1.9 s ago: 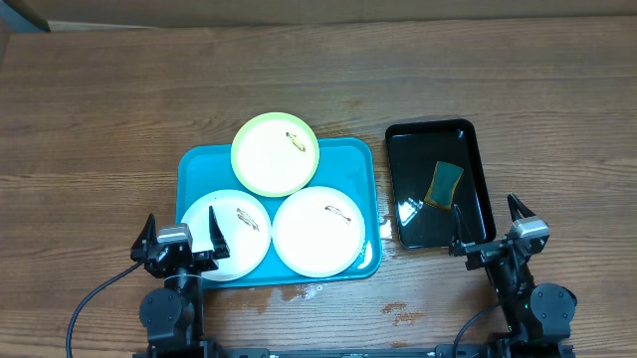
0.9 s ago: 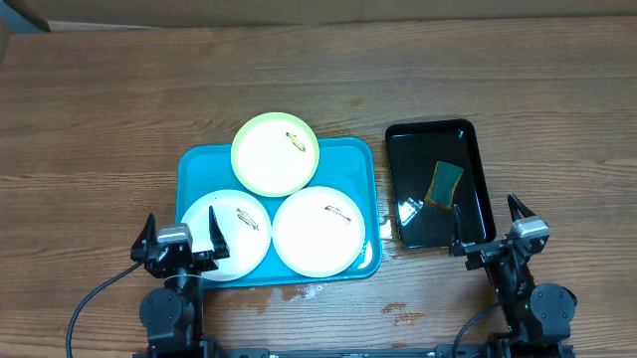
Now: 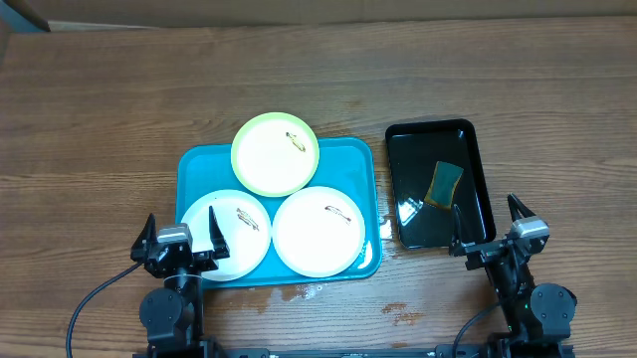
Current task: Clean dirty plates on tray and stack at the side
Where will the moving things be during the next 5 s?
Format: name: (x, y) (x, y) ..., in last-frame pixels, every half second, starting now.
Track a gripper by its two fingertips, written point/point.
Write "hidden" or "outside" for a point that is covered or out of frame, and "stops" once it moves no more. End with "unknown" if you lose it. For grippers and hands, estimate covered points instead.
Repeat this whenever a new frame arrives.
robot's right gripper: (454, 207)/(506, 196) (454, 207)/(506, 196) (454, 207)/(506, 196) (454, 207)/(506, 196) (454, 207)/(506, 196) (457, 205)/(507, 197) (480, 161)/(536, 168) (448, 117)/(491, 131) (432, 145)/(473, 159) (434, 164)/(464, 176) (438, 169)/(458, 177)

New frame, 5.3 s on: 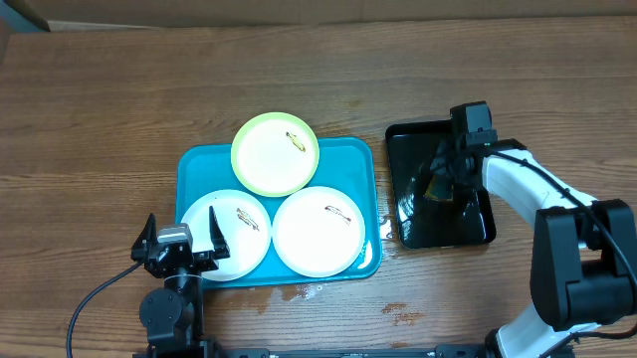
robot's left gripper: (155, 216)/(209, 209) (155, 216)/(209, 209) (155, 216)/(209, 209) (155, 216)/(209, 209) (155, 216)/(209, 209) (154, 215)/(209, 207) (161, 200)/(217, 198) (224, 169)/(254, 157) (242, 237)/(261, 230) (267, 244)/(290, 237) (274, 259)/(293, 253)
robot's right gripper: (445, 164)/(448, 166) (431, 173)/(464, 182) (442, 187)/(446, 188) (429, 153)/(456, 159) (437, 164)/(443, 166) (420, 161)/(453, 168) (421, 167)/(454, 174) (421, 170)/(455, 178) stops

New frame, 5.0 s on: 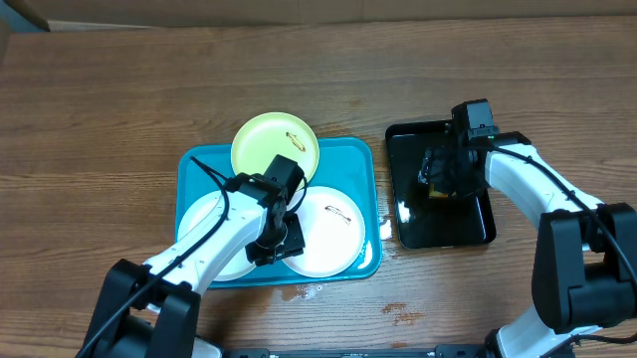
robot's left gripper: (274, 259)/(293, 253) (279, 257)/(293, 252) (278, 238)/(291, 237) (278, 232)/(290, 232) (277, 229)/(281, 230) (279, 216)/(283, 216) (276, 224)/(289, 226) (279, 220)/(291, 221) stops
robot's right gripper: (422, 175)/(456, 182) (422, 175)/(456, 183) (422, 176)/(456, 184) (423, 182)/(457, 190) (423, 185)/(458, 192) (423, 186)/(458, 194) (424, 190)/(459, 198) (425, 179)/(457, 186) (436, 184)/(446, 186) (426, 154)/(459, 161) (427, 158)/(459, 165)

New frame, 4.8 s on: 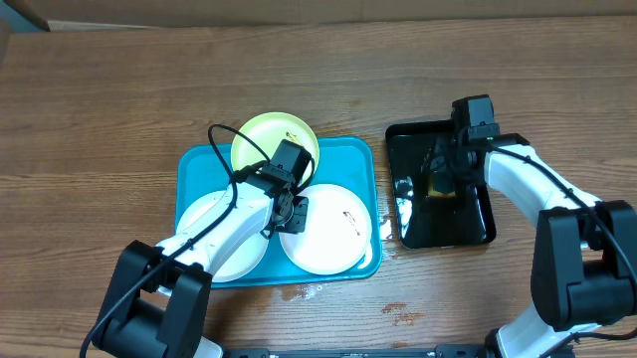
green and yellow sponge: (442, 176) (441, 176) (441, 176) (443, 182) (444, 183) (443, 178) (446, 179) (446, 182) (423, 182) (365, 203) (353, 216)
robot's left gripper: (278, 219)/(293, 221) (279, 220)/(291, 222) (279, 223)/(289, 224) (277, 223)/(290, 224) (276, 222)/(288, 224) (282, 222)/(282, 222) (282, 223)/(282, 223) (288, 224)/(288, 224) (292, 223)/(293, 223) (290, 221)/(291, 221) (287, 219)/(287, 219)
robot's right gripper: (431, 159)/(455, 164) (429, 178)/(460, 184) (430, 183)/(457, 189) (429, 181)/(456, 187) (428, 176)/(454, 180) (439, 182)/(440, 182) (446, 167)/(446, 167) (449, 173)/(449, 173) (422, 171)/(423, 171) (360, 207)/(360, 207) (346, 221)/(353, 216)

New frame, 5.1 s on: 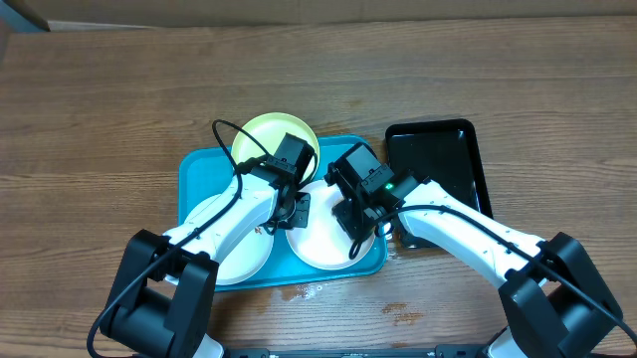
green and yellow sponge: (350, 219) (347, 221) (349, 222) (349, 221) (344, 213) (340, 206) (338, 203) (355, 170) (341, 195) (336, 205) (332, 195)
robot's right gripper: (341, 224)/(358, 213) (341, 230)/(364, 214) (351, 237)/(367, 226) (362, 236)/(362, 235) (360, 227)/(360, 227) (353, 216)/(353, 216) (353, 214)/(353, 214) (360, 184)/(361, 184) (354, 208)/(354, 208) (349, 222)/(349, 222) (343, 205)/(343, 205)

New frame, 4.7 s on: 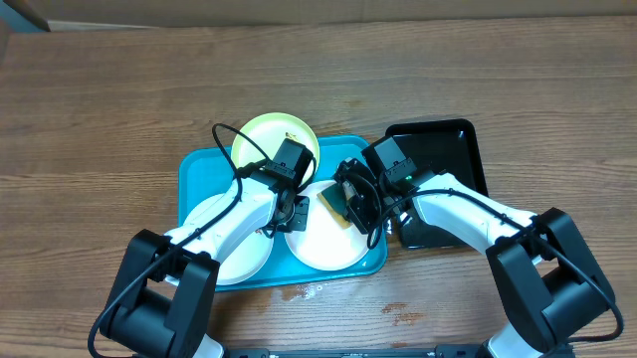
pinkish white plate: (330, 225) (329, 222) (330, 222) (330, 223) (329, 225) (328, 228) (328, 230) (328, 216) (328, 197) (330, 174) (359, 148)
green and yellow sponge: (336, 205) (328, 189) (334, 172) (351, 164) (385, 171) (418, 177) (432, 179) stops
robot's left gripper: (286, 222)/(286, 222) (285, 222)/(285, 222) (285, 222)/(285, 222) (284, 224)/(285, 224) (277, 227)/(289, 229) (277, 226)/(290, 228) (283, 224)/(285, 224) (283, 208)/(283, 208) (283, 191)/(283, 191) (287, 163)/(287, 163) (303, 130)/(303, 130)
robot's right gripper: (348, 217)/(348, 217) (342, 199)/(342, 199) (345, 187)/(345, 187) (381, 136)/(381, 136) (424, 172)/(424, 172) (423, 188)/(454, 189) (421, 182)/(455, 183) (424, 172)/(460, 175) (441, 169)/(475, 178) stops

